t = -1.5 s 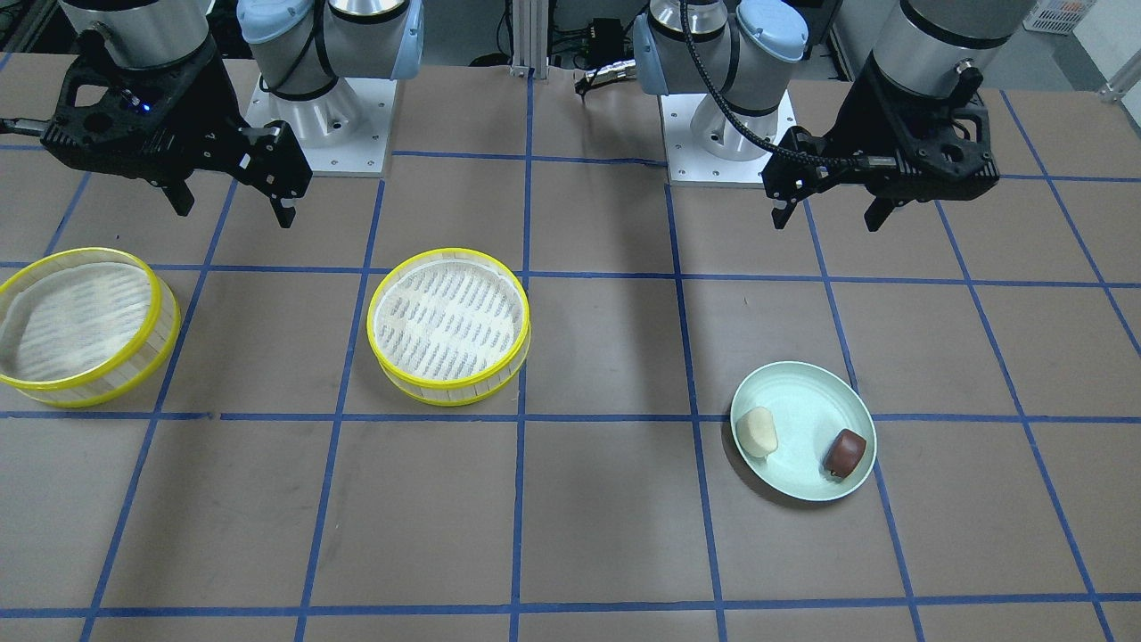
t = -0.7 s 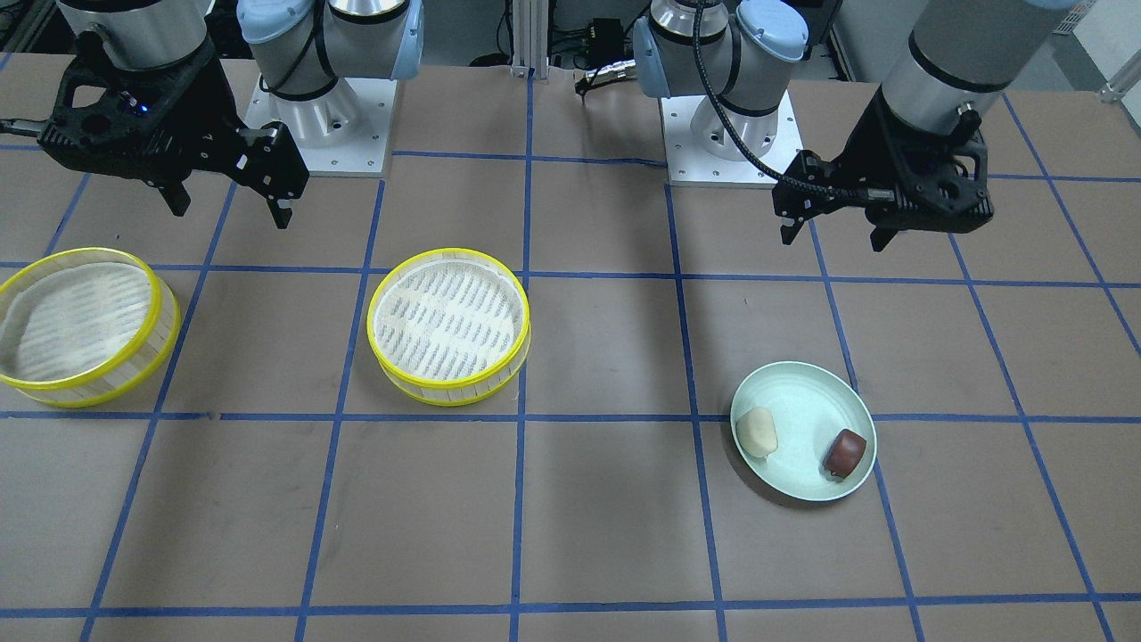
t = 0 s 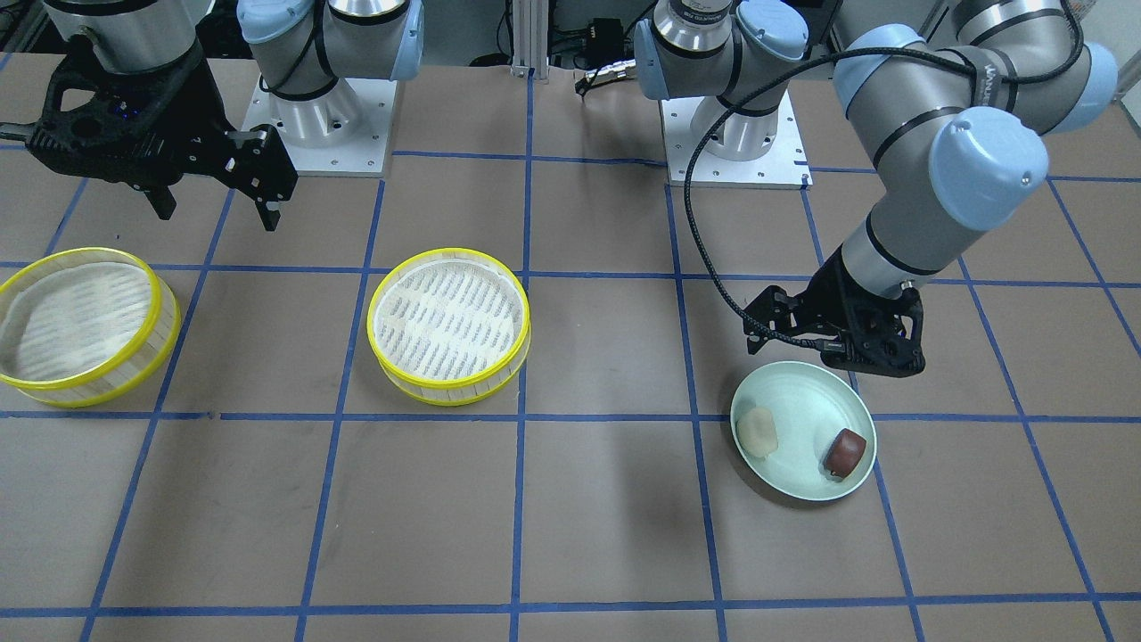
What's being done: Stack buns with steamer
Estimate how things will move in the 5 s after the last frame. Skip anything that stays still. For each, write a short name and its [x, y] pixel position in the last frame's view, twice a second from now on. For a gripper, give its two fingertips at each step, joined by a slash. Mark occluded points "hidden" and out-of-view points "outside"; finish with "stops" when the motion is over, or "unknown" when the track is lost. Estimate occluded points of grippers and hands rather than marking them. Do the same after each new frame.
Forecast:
yellow-rimmed steamer tray: [84, 326] [84, 326] [84, 326] [84, 326] [84, 326] [84, 326] [84, 326] [80, 324] [68, 319] [57, 313] [128, 309]
white bun: [759, 430] [759, 430] [759, 430] [764, 429] [787, 426] [738, 403] [631, 364] [560, 339] hidden hidden hidden
robot's left gripper: [823, 357]/[753, 347] [802, 394]/[738, 385] [790, 411]/[734, 400] [779, 418]/[731, 408] [781, 417]/[765, 415] [785, 396]/[780, 396] [676, 347]/[673, 347] [525, 307]/[522, 307] [501, 300]/[498, 300] [508, 301]/[492, 300] [545, 311]/[484, 311]
robot's right gripper: [271, 225]/[175, 214] [270, 224]/[174, 216] [271, 223]/[174, 214] [272, 223]/[175, 214] [233, 228]/[135, 220] [57, 269]/outside outside [5, 321]/outside [9, 330]/outside outside outside

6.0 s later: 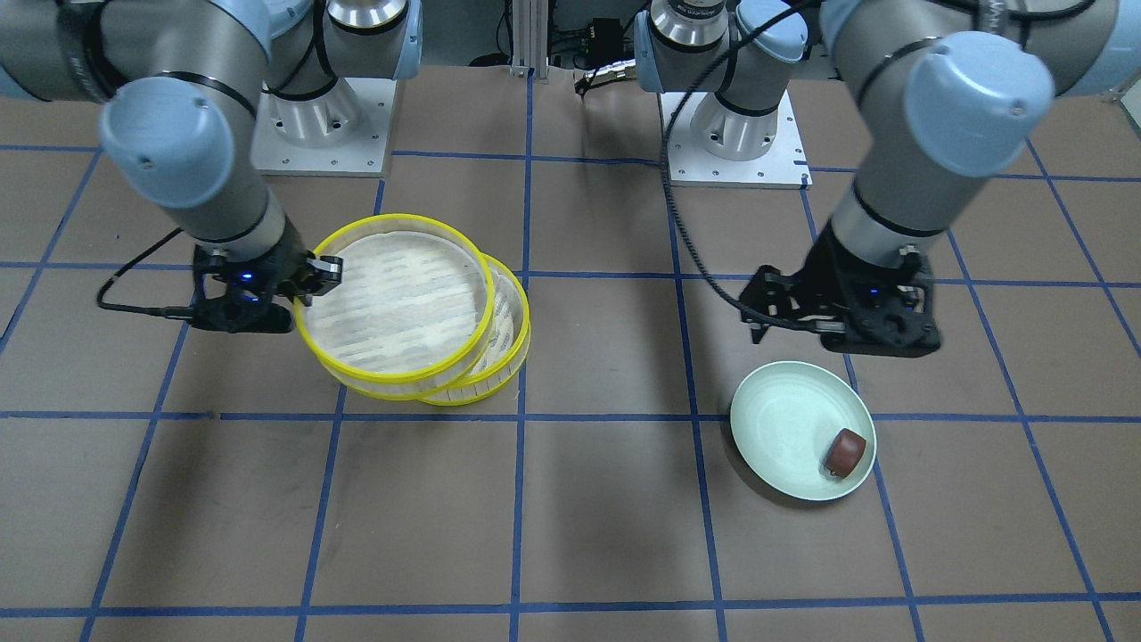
yellow-rimmed steamer tray: [394, 307] [436, 297] stops
brown bun: [845, 453] [845, 453] [845, 453] [845, 453] [845, 453] [846, 451] [848, 446] [743, 397] [624, 342] [528, 296] [485, 276]
robot's left gripper: [832, 343]/[751, 338] [918, 383]/[844, 371] [894, 437]/[827, 411] [887, 462]/[825, 431] [884, 464]/[827, 436] [868, 455]/[833, 437] [855, 438]/[847, 434] [828, 395]/[820, 393] [661, 332]/[655, 332] [513, 276]/[508, 275] [490, 263]/[484, 262]
robot's right gripper: [301, 297]/[295, 297] [352, 297]/[346, 298] [360, 303]/[354, 303] [362, 305]/[356, 306] [367, 306]/[355, 307] [361, 280]/[286, 285] [325, 198]/[220, 197] [316, 195]/[207, 193] stops

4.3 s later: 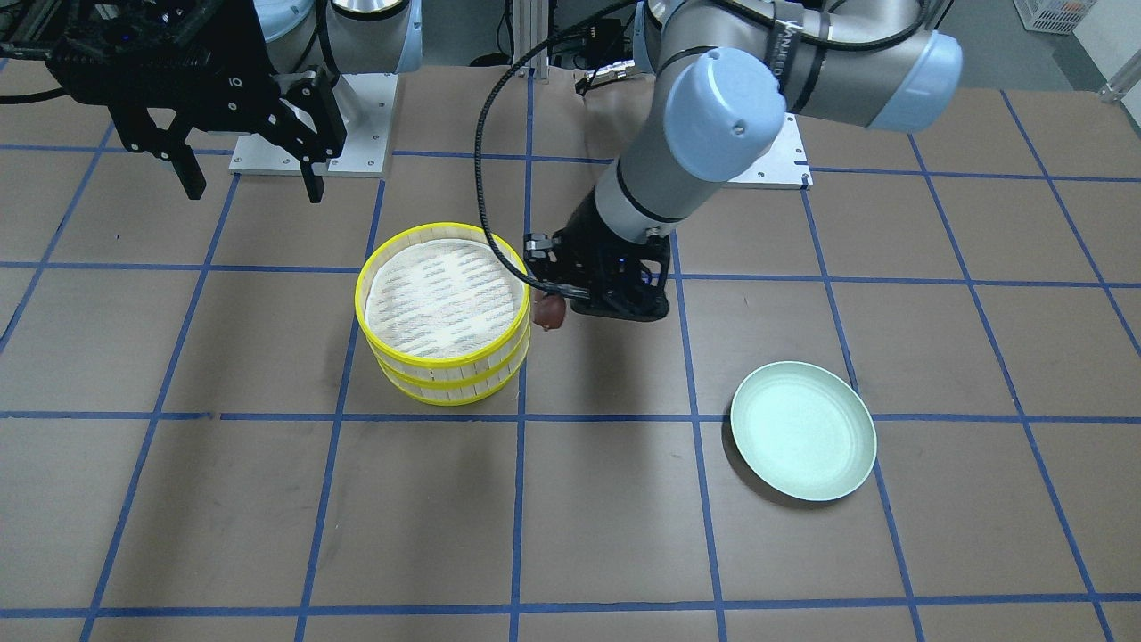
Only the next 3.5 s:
brown bun: [551, 309] [491, 276] [486, 282] [487, 291] stops
robot's left gripper: [558, 294]/[552, 293] [490, 262]/[484, 261] [498, 268]/[483, 265] [555, 285]/[488, 278] [593, 291]/[522, 287] [777, 257]/[689, 260] [925, 250]/[838, 257] [925, 253]/[840, 260]

